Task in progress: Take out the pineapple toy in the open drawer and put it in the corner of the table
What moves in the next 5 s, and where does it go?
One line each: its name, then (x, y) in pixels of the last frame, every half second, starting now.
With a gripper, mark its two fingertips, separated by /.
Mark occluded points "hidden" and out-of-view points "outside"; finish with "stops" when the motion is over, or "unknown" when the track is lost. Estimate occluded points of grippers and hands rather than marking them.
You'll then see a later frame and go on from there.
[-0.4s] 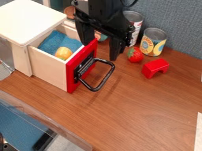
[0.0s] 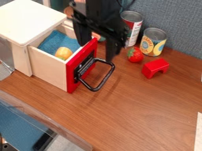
pineapple toy: (63, 56) (63, 56) (63, 56) (63, 56) (63, 56) (63, 56) (63, 56) (69, 53) (79, 48) (88, 43) (112, 48)
black robot gripper: (84, 45)/(109, 61) (73, 37)/(93, 51) (62, 30)/(76, 41) (58, 30)/(69, 42) (58, 37)/(69, 50) (56, 40)/(67, 54) (54, 44)/(64, 58) (60, 43)/(70, 57) (70, 38)/(81, 52) (81, 33)/(91, 46) (104, 39)/(114, 51)

